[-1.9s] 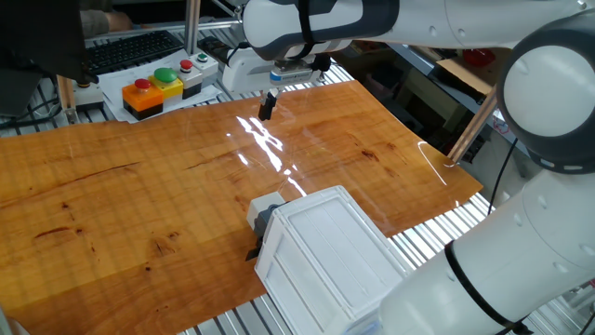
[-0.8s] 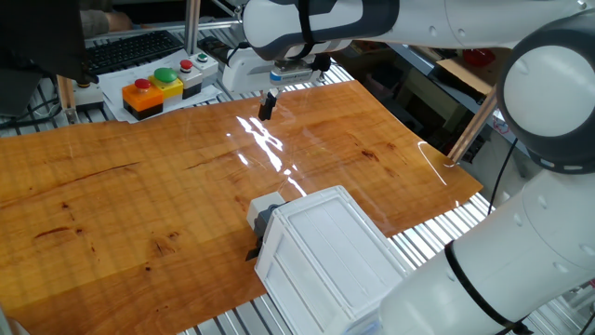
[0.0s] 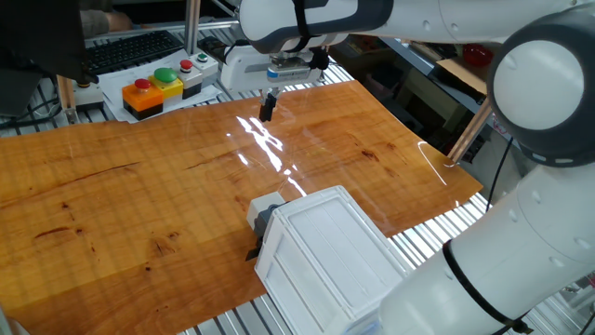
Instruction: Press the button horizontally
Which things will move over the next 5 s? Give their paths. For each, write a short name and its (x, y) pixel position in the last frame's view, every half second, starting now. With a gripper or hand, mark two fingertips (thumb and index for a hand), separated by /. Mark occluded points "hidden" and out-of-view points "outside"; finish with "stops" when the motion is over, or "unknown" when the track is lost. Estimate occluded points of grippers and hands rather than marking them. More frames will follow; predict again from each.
human hand: (125, 20)/(131, 27) (125, 19)/(132, 26) (117, 9)/(122, 17) outside (92, 25)/(90, 33) stops
gripper: (265, 119)/(265, 119) (262, 123)/(262, 123) (259, 129)/(259, 129) (258, 132)/(258, 132) (257, 130)/(257, 130) (257, 130)/(257, 130) (257, 131)/(257, 131) (257, 131)/(257, 131) (257, 132)/(257, 132) (255, 140)/(255, 140) (254, 147)/(254, 147)

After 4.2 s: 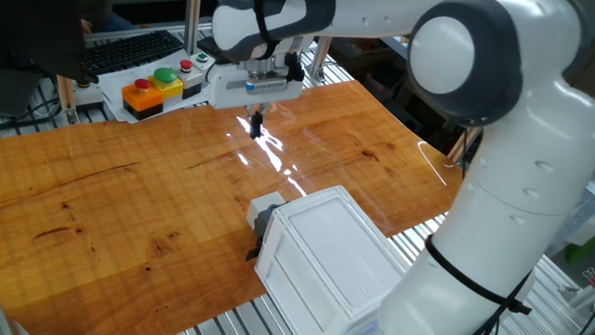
gripper: (256, 135)/(256, 135) (255, 145)/(255, 145) (251, 153)/(251, 153) (248, 159)/(248, 159) (249, 167)/(249, 167) (249, 167)/(249, 167) (249, 167)/(249, 167) (260, 165)/(238, 172) (268, 172)/(238, 182) (272, 174)/(242, 185) (274, 177)/(244, 187)

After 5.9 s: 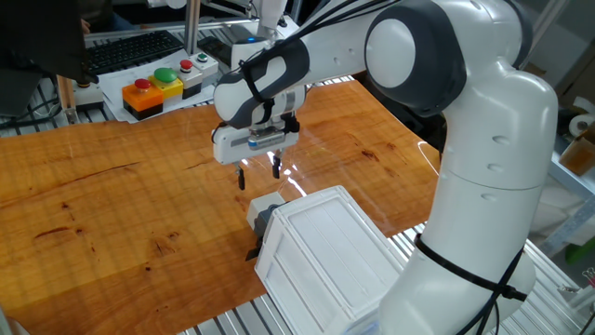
gripper: (274, 178)/(244, 188) (274, 179)/(244, 188) (276, 179)/(245, 189) (279, 182)/(249, 193) (283, 184)/(253, 195) (286, 186)/(257, 197) (288, 186)/(258, 197) (288, 186)/(258, 197) (289, 186)/(259, 197) (291, 189)/(261, 200) (293, 190)/(263, 202)

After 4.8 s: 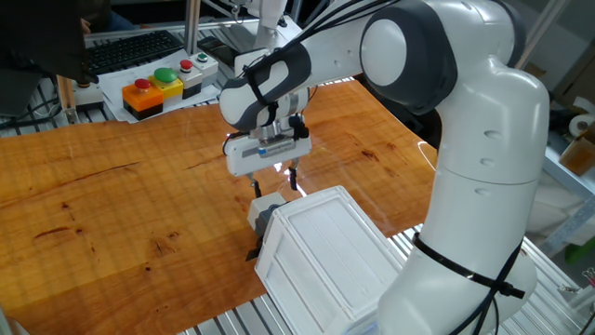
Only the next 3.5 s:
human hand: (89, 25)/(88, 33) (89, 25)/(88, 33) (89, 25)/(88, 33) (89, 25)/(88, 33) (89, 25)/(88, 33) (90, 25)/(89, 33) (98, 30)/(91, 40) (135, 39)/(148, 34)
gripper: (292, 190)/(262, 201) (293, 189)/(263, 200) (290, 186)/(260, 197) (289, 177)/(259, 188) (291, 171)/(260, 180) (293, 164)/(261, 171) (293, 154)/(260, 160) (290, 149)/(258, 155)

